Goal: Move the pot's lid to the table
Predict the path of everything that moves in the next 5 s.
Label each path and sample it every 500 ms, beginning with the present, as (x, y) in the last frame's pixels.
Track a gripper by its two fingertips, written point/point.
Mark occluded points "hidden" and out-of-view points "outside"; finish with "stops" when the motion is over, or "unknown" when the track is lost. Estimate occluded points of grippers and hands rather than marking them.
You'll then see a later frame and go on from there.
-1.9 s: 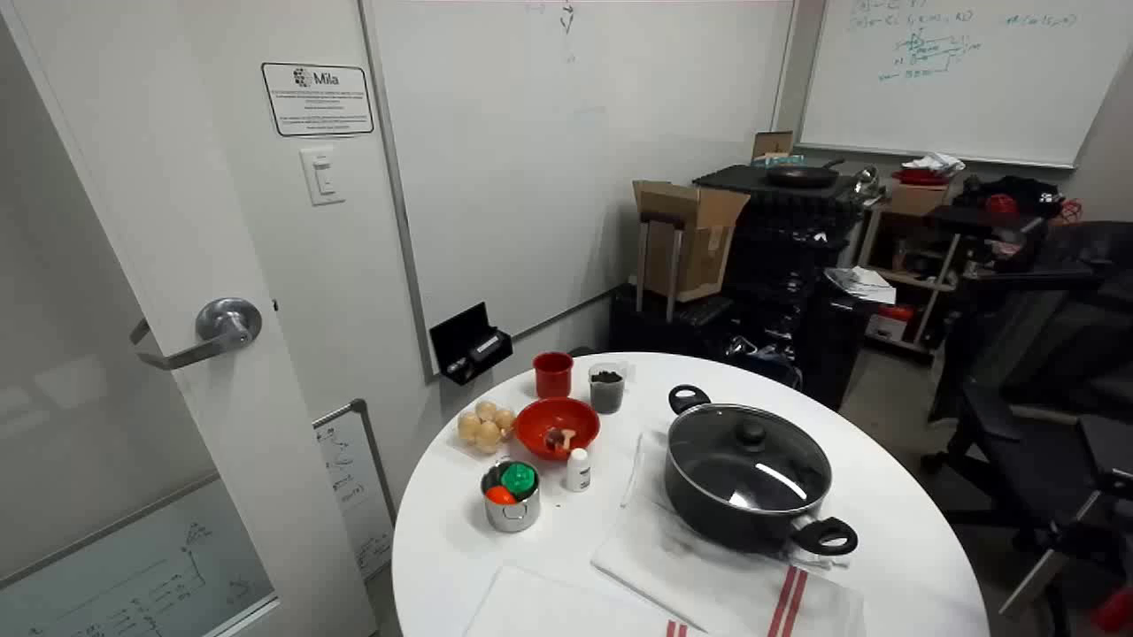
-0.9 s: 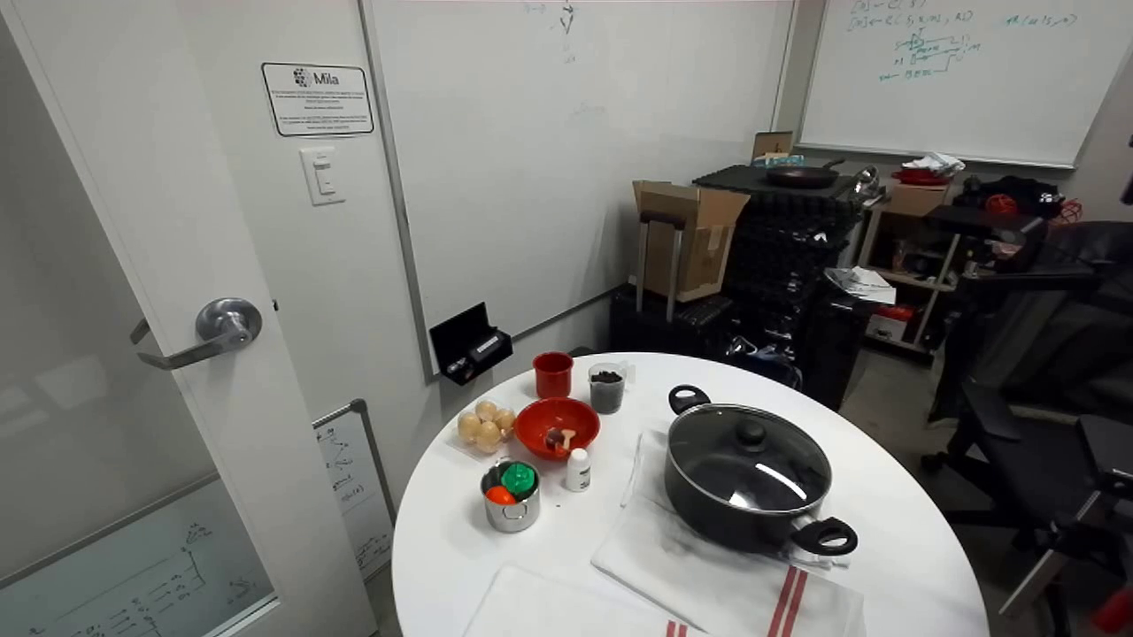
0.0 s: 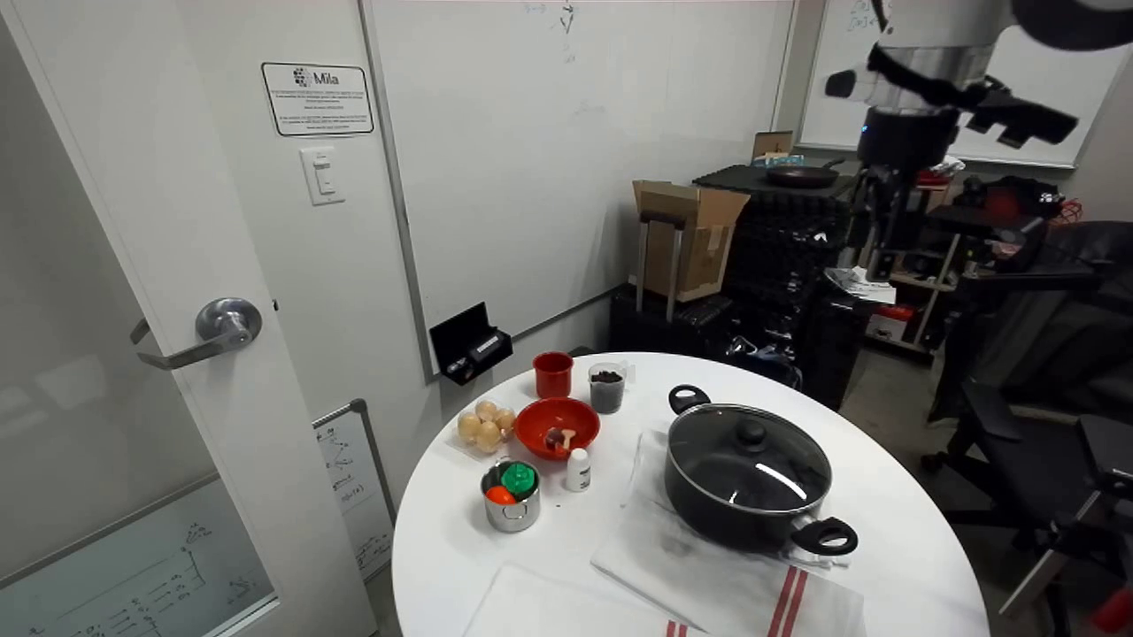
glass pot lid with black knob: (749, 457) (749, 457) (749, 457) (749, 457) (749, 457) (749, 457) (749, 457) (749, 457) (750, 456) (754, 448) (761, 423)
gripper: (856, 246)/(875, 279) (768, 295)/(775, 329) (737, 341)/(740, 375) (730, 377)/(733, 411) (736, 404)/(739, 437) (745, 415)/(745, 445) (746, 414)/(745, 444) (743, 425)/(742, 442) (742, 426)/(741, 441) (748, 420)/(747, 435) (756, 394)/(755, 409)

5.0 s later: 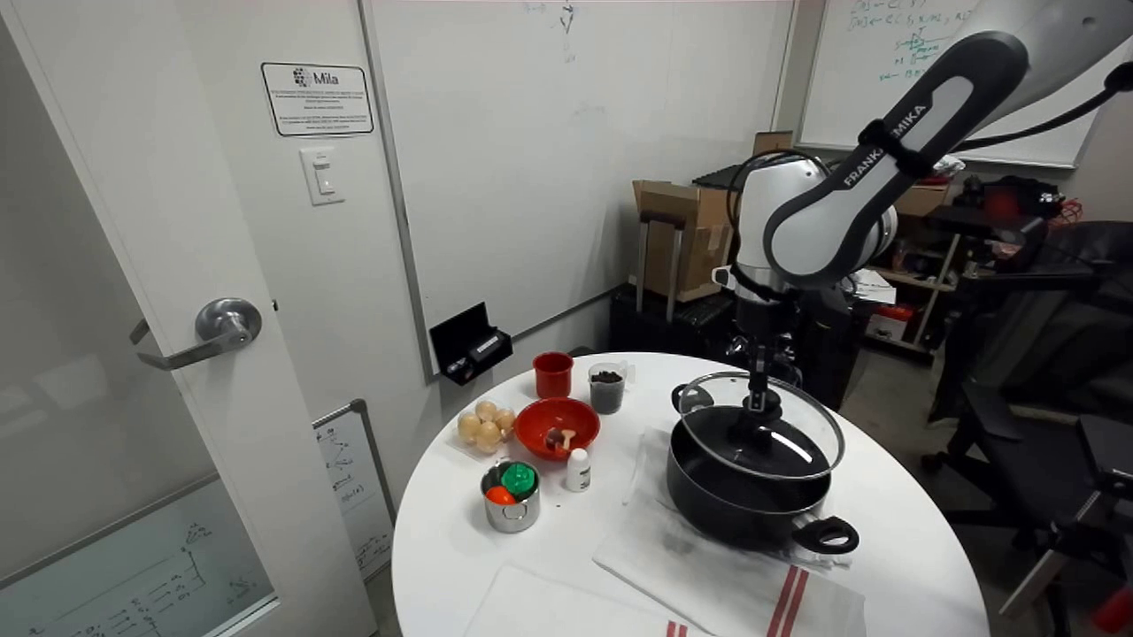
glass pot lid with black knob: (761, 423) (743, 392) (694, 375) (638, 385) (605, 410) (598, 424) (597, 469) (601, 514) (609, 556) (617, 599) (616, 602)
gripper: (756, 394)/(755, 409) (749, 359)/(749, 374) (691, 330)/(696, 348) (624, 349)/(635, 370) (585, 376)/(601, 397) (583, 387)/(600, 407) (583, 420)/(601, 441) (583, 485)/(604, 508) (596, 553)/(618, 576) (600, 572)/(621, 596) (598, 573)/(620, 597)

